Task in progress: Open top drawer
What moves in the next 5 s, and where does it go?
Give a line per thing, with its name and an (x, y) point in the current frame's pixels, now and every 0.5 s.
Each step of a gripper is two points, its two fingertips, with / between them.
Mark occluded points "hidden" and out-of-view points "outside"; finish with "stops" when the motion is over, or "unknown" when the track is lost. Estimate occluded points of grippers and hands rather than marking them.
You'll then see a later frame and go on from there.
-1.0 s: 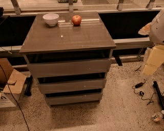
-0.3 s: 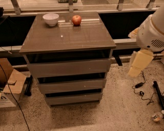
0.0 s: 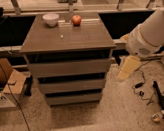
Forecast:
grey top drawer: (69, 65) (69, 65) (69, 65) (69, 65) (69, 65) (69, 65) (69, 65) (69, 65) (69, 65) (69, 67) (69, 68)
robot gripper with yellow fingers: (119, 80)/(120, 40) (112, 79)/(112, 42) (108, 81)/(109, 44) (102, 85)/(104, 52) (98, 83)/(100, 54) (94, 81)/(97, 55) (92, 80)/(95, 55) (90, 78)/(93, 56) (90, 74)/(92, 58) (91, 70)/(92, 60) (92, 71)/(92, 63)

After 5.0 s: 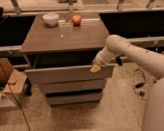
grey top drawer: (69, 68) (69, 69) (69, 69) (69, 69) (69, 71) (69, 73) (69, 72) (69, 72) (70, 73) (70, 74) (70, 77)
robot gripper with yellow fingers: (92, 71)/(92, 63) (91, 74)/(92, 62) (92, 80)/(93, 60) (95, 83)/(94, 65) (96, 81)/(95, 70) (96, 81)/(95, 72) (95, 83)/(93, 71) (98, 88)/(94, 68) (102, 95)/(94, 72) (101, 95)/(95, 76) (101, 97)/(97, 79)

